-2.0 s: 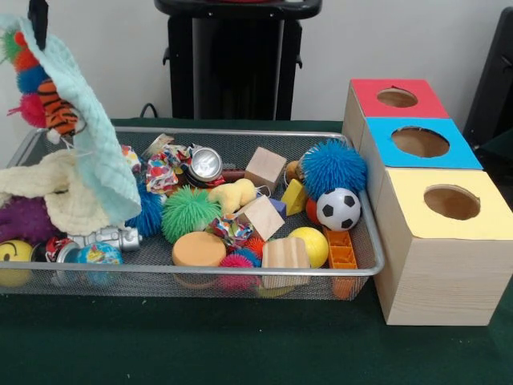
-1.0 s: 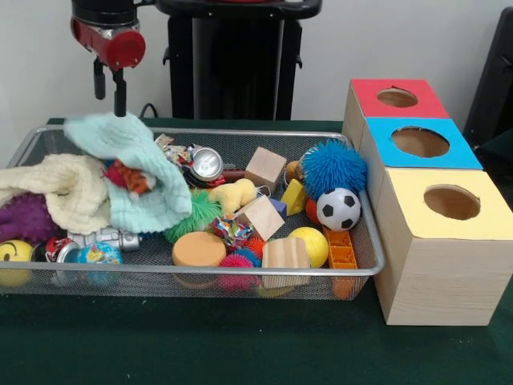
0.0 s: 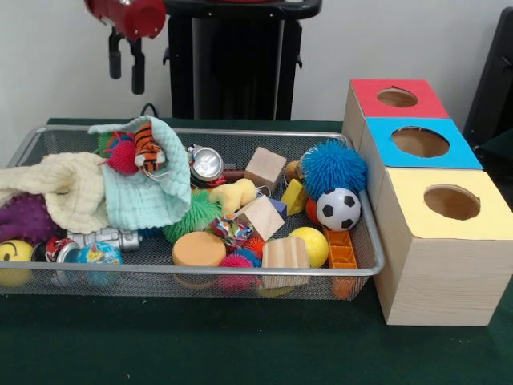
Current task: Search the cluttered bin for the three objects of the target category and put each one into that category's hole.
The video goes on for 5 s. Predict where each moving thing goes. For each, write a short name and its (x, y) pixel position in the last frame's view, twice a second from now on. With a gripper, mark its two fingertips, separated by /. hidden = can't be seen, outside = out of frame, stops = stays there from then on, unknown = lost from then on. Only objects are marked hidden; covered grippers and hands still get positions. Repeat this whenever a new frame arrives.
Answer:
wooden cube: (261, 217) (261, 217) (261, 217) (261, 217) (261, 217) (261, 217) (261, 217) (253, 218) (245, 218) (244, 218) (231, 218)
yellow plush toy: (232, 195) (232, 195) (232, 195) (232, 195) (232, 195) (232, 195) (232, 195) (230, 193) (228, 191) (227, 191) (212, 192)
gripper: (130, 90)/(113, 79) (186, 69)/(164, 60) (209, 105)/(190, 97) (263, 138)/(243, 129) (349, 136)/(326, 128) (342, 149)/(322, 139) (314, 161)/(297, 149) (286, 188)/(272, 176) (268, 210)/(256, 197) (267, 210)/(254, 197) (251, 207)/(237, 195)

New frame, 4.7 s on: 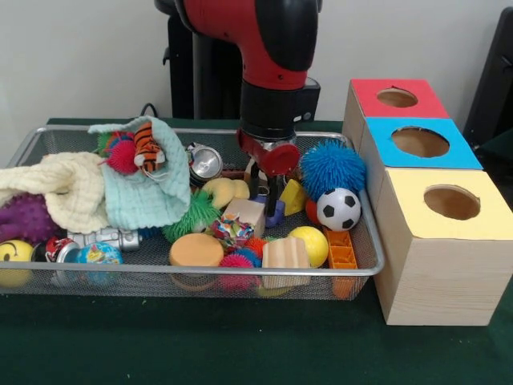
green spiky ball: (190, 215) (181, 220) stops
wooden cube: (244, 218) (228, 216) (232, 210) stops
yellow plush toy: (226, 191) (206, 192) (200, 190) stops
gripper: (267, 210)/(254, 197) (247, 206)/(233, 194) (219, 180)/(204, 167) (187, 162)/(173, 149) (187, 151)/(171, 138) (237, 141)/(218, 128) (267, 143)/(247, 132) (289, 163)/(270, 152) (332, 164)/(314, 153) (346, 169)/(329, 158) (332, 181)/(320, 173)

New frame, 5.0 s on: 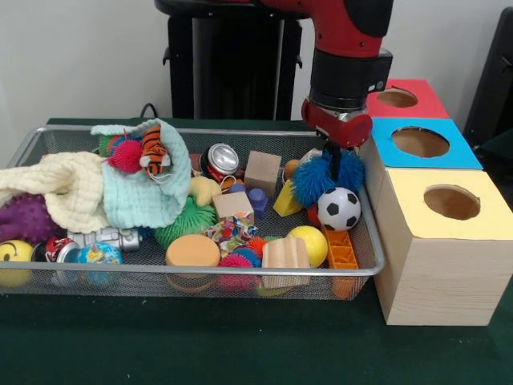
blue spiky ball: (328, 178) (297, 181) (235, 160) (214, 148) (211, 146) (232, 149) (278, 152) (286, 199) (282, 212) stops
gripper: (326, 177)/(326, 177) (303, 178)/(303, 178) (229, 153)/(229, 153) (200, 139)/(200, 139) (201, 137)/(201, 137) (221, 140)/(221, 140) (273, 142)/(273, 142) (310, 147)/(290, 137) (299, 151)/(280, 140) (272, 151)/(255, 139) (222, 146)/(208, 134)

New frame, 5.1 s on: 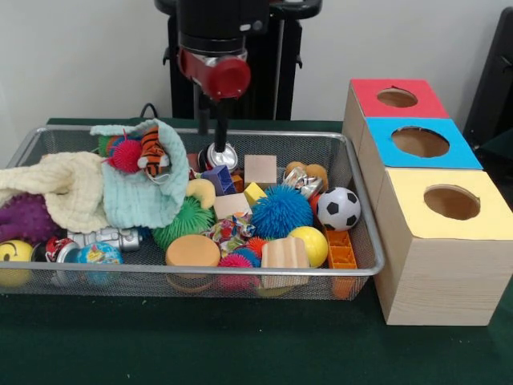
mint green cloth: (144, 176) (144, 176) (144, 176) (144, 176) (144, 176) (144, 176) (146, 176) (150, 175) (160, 173) (178, 168) (195, 163)
plush tiger: (152, 152) (152, 152) (152, 152) (152, 152) (152, 152) (152, 152) (153, 152) (156, 152) (164, 152) (188, 150) (207, 145)
multicolored rubber caterpillar: (122, 152) (122, 152) (122, 152) (122, 152) (122, 152) (122, 152) (123, 152) (129, 153) (141, 154) hidden hidden
cream cloth: (61, 190) (61, 190) (61, 190) (61, 190) (61, 190) (61, 191) (61, 192) (65, 191) (86, 187) (117, 181) (144, 174)
purple spiky ball: (24, 219) (24, 219) (24, 219) (24, 219) (24, 219) (25, 219) (28, 220) (39, 220) (58, 219) (74, 221) (82, 221)
green spiky ball: (184, 223) (184, 223) (184, 223) (184, 223) (184, 223) (184, 223) (184, 223) (184, 223) (186, 223) (195, 220) (202, 218)
wooden cube: (232, 212) (232, 212) (232, 212) (232, 212) (232, 212) (232, 212) (232, 212) (232, 212) (232, 212) (241, 213) (248, 214)
yellow plush toy: (196, 192) (196, 192) (196, 192) (196, 192) (196, 192) (196, 192) (196, 192) (196, 192) (199, 192) (213, 191) (226, 190)
polka-dot wrapper: hidden hidden hidden hidden hidden hidden hidden (50, 164) (64, 164) (96, 155) (117, 145)
gripper: (208, 145)/(194, 133) (133, 143)/(123, 130) (66, 155)/(59, 142) (54, 177)/(47, 164) (44, 194)/(36, 180) (43, 204)/(34, 190) (67, 216)/(55, 203) (95, 223)/(81, 210) (122, 220)/(109, 208) (159, 210)/(149, 197) (182, 204)/(174, 190)

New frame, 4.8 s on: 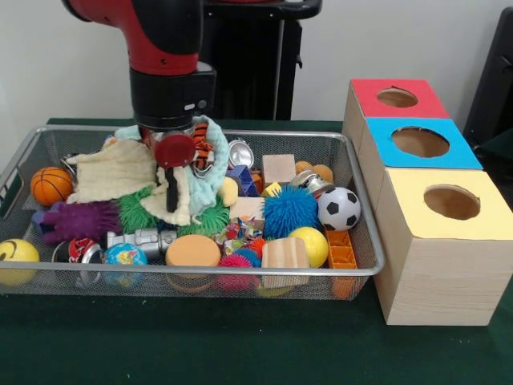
mint green cloth: (189, 165) (204, 160) (220, 156) (224, 152) (216, 155) (213, 160) (213, 164) stops
plush tiger: (201, 147) (216, 142) hidden hidden (225, 136) stops
cream cloth: (134, 177) (159, 170) (197, 158) (209, 150) (179, 155) (157, 163) (151, 168) stops
green spiky ball: (142, 208) (153, 203) (177, 190) (186, 181) (149, 202) (132, 210) stops
yellow plush toy: (222, 191) (231, 189) hidden hidden (241, 190) stops
polka-dot wrapper: (113, 148) (124, 140) (153, 132) (163, 125) (105, 148) (79, 159) stops
gripper: (167, 207)/(158, 194) (189, 202)/(182, 188) (218, 190)/(212, 176) (234, 176)/(228, 163) (204, 161)/(198, 148) (162, 153)/(158, 141) (126, 146)/(122, 135) (28, 156)/(30, 144) outside outside outside

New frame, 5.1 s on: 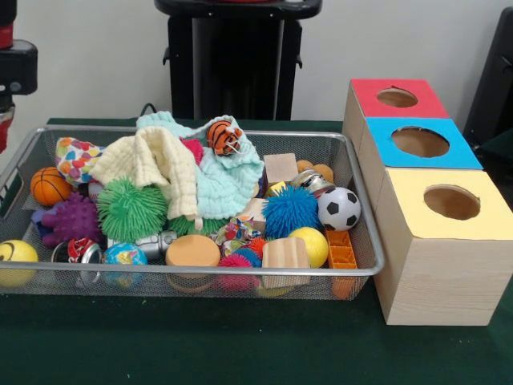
purple spiky ball: (75, 220) (75, 220) (75, 220) (75, 220) (75, 220) (75, 220) (76, 222) (80, 226) (81, 225) (79, 217) (73, 184)
polka-dot wrapper: (79, 160) (79, 160) (79, 160) (79, 160) (79, 160) (80, 161) (82, 162) hidden hidden (93, 160) (85, 143)
gripper: outside outside (5, 214)/(1, 199) (25, 221)/(20, 206) (39, 231)/(33, 216) (65, 238)/(58, 223) (63, 242)/(57, 227) (79, 249)/(73, 234) (79, 245)/(74, 234) (70, 233)/(70, 233) (60, 188)/(60, 188)

